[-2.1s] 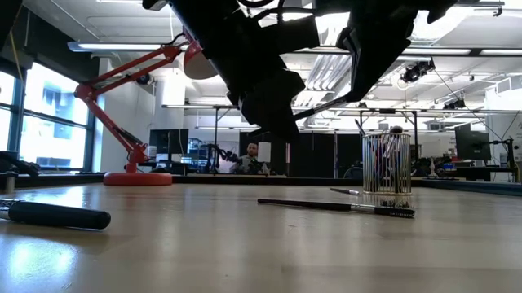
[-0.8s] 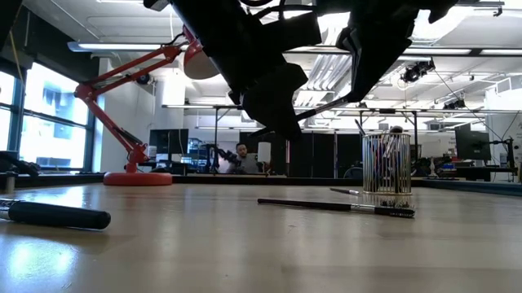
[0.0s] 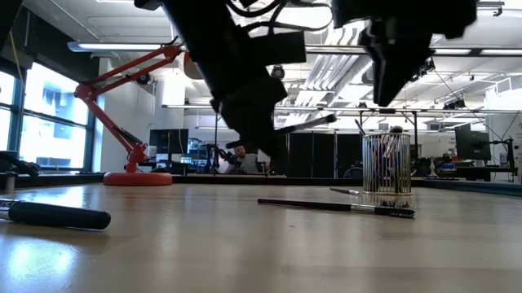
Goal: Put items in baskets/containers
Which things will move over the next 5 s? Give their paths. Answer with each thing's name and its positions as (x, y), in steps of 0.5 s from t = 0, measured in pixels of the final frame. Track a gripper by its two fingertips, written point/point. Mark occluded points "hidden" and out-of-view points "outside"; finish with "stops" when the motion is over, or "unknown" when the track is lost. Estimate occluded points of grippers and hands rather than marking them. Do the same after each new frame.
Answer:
slim black makeup brush: (281, 131) (278, 138) (315, 120) (314, 72) (316, 55) (321, 49) (327, 47) (328, 51) (342, 63) (360, 76) (370, 97)
robot's left gripper: (276, 155)/(276, 156) (275, 162)/(276, 163) (317, 148)/(318, 148) (333, 83)/(334, 82) (337, 71)/(337, 69) (340, 65)/(340, 63) (348, 64)/(349, 62) (347, 67)/(348, 65) (344, 73)/(349, 65) (327, 94)/(333, 86) (326, 96)/(332, 88)
robot's right gripper: (385, 106)/(381, 103) (413, 103)/(412, 105) (397, 57)/(393, 66) (379, 46)/(376, 56) (351, 21)/(349, 34) (341, 10)/(339, 25) (339, 3)/(337, 18) (338, 16)/(338, 17) (338, 27)/(338, 27) (358, 50)/(358, 50) (381, 44)/(381, 44)

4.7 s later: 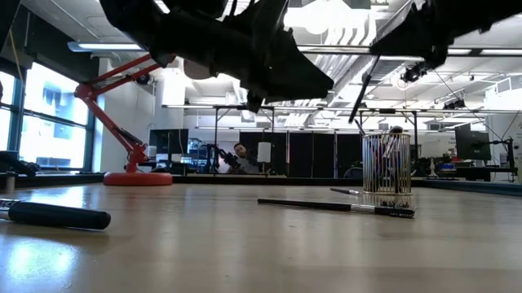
slim black makeup brush: (367, 81) (372, 107) (377, 133) (382, 159) stops
thick makeup brush with pale tip: (33, 213) (33, 213) (33, 213) (33, 213) (33, 213) (33, 213) (33, 213) (67, 206) (208, 173) (273, 145) (294, 132)
robot's left gripper: (327, 94)/(333, 86) (326, 96)/(332, 88) (326, 96)/(332, 88) (317, 103)/(325, 96) (282, 111)/(290, 106) (129, 141)/(121, 142) outside outside (163, 192)/(163, 192) (263, 150)/(263, 150) (266, 150)/(266, 150)
robot's right gripper: (371, 50)/(371, 50) (384, 69)/(384, 69) (377, 108)/(381, 108) (376, 96)/(382, 99) (376, 96)/(382, 99) (377, 94)/(382, 98) (376, 92)/(382, 96) (375, 90)/(380, 94) (378, 109)/(378, 112) (394, 88)/(394, 88) (331, 109)/(329, 100)

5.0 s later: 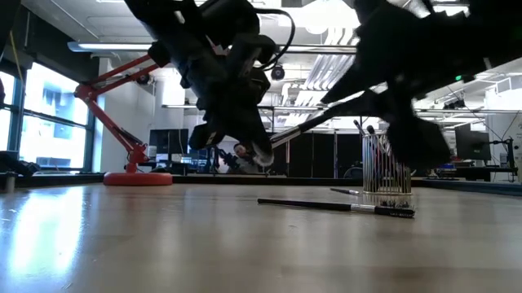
thick makeup brush with pale tip: (294, 132) (295, 133) (298, 135) (301, 137) (307, 144) (343, 128) (387, 77) (388, 94) (382, 122) (377, 150) (376, 154)
robot's left gripper: (266, 150)/(266, 150) (266, 151)/(266, 151) (266, 150)/(267, 149) (273, 144)/(275, 142) (273, 148)/(280, 139) (263, 136)/(273, 128) (255, 130)/(265, 125) (271, 116)/(282, 109) stops
robot's right gripper: (327, 111)/(325, 101) (310, 128)/(306, 112) (312, 135)/(310, 128) (317, 138)/(315, 134) (320, 145)/(319, 140) (368, 152)/(367, 148) (393, 90)/(395, 92) (373, 79)/(374, 81) (370, 112)/(372, 113) (370, 119)/(375, 122) (363, 102)/(366, 105)

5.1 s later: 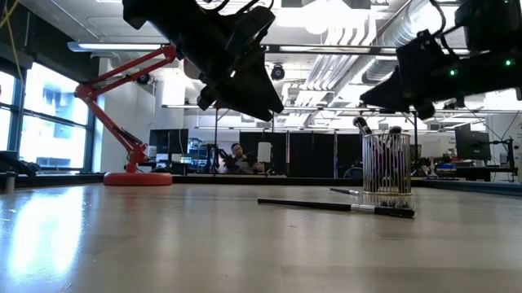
black eyebrow comb brush: (337, 207) (337, 207) (337, 207) (337, 207) (337, 207) (337, 207) (337, 207) (328, 208) (320, 210) (312, 212) (312, 212)
robot's left gripper: (271, 118)/(281, 110) (271, 119)/(281, 111) (273, 118)/(280, 112) (277, 102)/(282, 97) (251, 112)/(250, 109) (260, 122)/(257, 115) (262, 119)/(260, 112) (265, 116)/(263, 109) stops
robot's right gripper: (360, 97)/(363, 100) (355, 88)/(355, 90) (374, 78)/(374, 78) (376, 99)/(376, 99) (390, 84)/(390, 84) (413, 154)/(413, 155) (400, 192)/(400, 195) (400, 208)/(400, 208) (390, 200)/(390, 200) (407, 200)/(405, 199) (406, 211)/(396, 201)

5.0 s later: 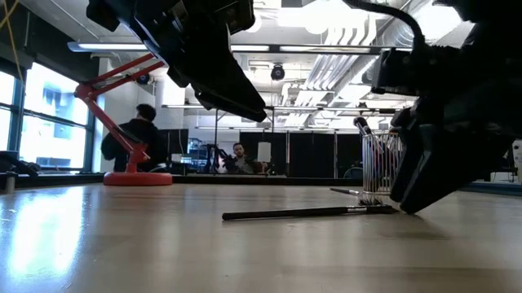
black eyebrow comb brush: (312, 212) (305, 212) (308, 203) (294, 168) (280, 133) (268, 105) (266, 108) (261, 109) (272, 63) (278, 37) (294, 47)
robot's left gripper: (264, 117)/(263, 108) (265, 117)/(264, 107) (264, 117)/(264, 107) (265, 118)/(265, 113) (252, 129)/(251, 127) (252, 129)/(252, 129) (249, 131)/(249, 131) (255, 126)/(255, 126) (285, 52)/(285, 51) (288, 54)/(288, 53) (287, 65)/(288, 56)
robot's right gripper: (406, 211)/(396, 201) (379, 215)/(367, 209) (376, 215)/(374, 215) (364, 174)/(363, 173) (338, 108)/(337, 108) (328, 96)/(327, 96) (334, 96)/(330, 99) (395, 134)/(387, 136) (314, 15)/(315, 36) outside/(297, 7) (295, 12)/(295, 13)

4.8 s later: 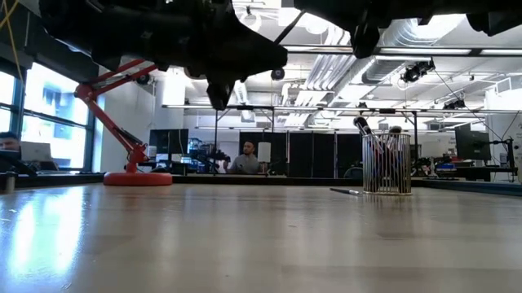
black eyebrow comb brush: (279, 39) (315, 60) (352, 81) (381, 102) (383, 122) (385, 143) (386, 151) stops
robot's left gripper: (287, 57)/(287, 52) (283, 78)/(288, 62) (278, 95)/(285, 79) (276, 102)/(283, 88) (276, 102)/(283, 88) (274, 106)/(281, 93) (275, 106)/(281, 92) (275, 107)/(281, 93) (273, 111)/(279, 98) (272, 112)/(278, 100) (269, 121)/(274, 108)
robot's right gripper: (295, 2)/(295, 4) (300, 41)/(300, 42) (357, 50)/(358, 51) (375, 81)/(376, 82) (371, 122)/(373, 122) (370, 95)/(378, 99) (374, 69)/(375, 74) (410, 117)/(410, 117) outside outside outside

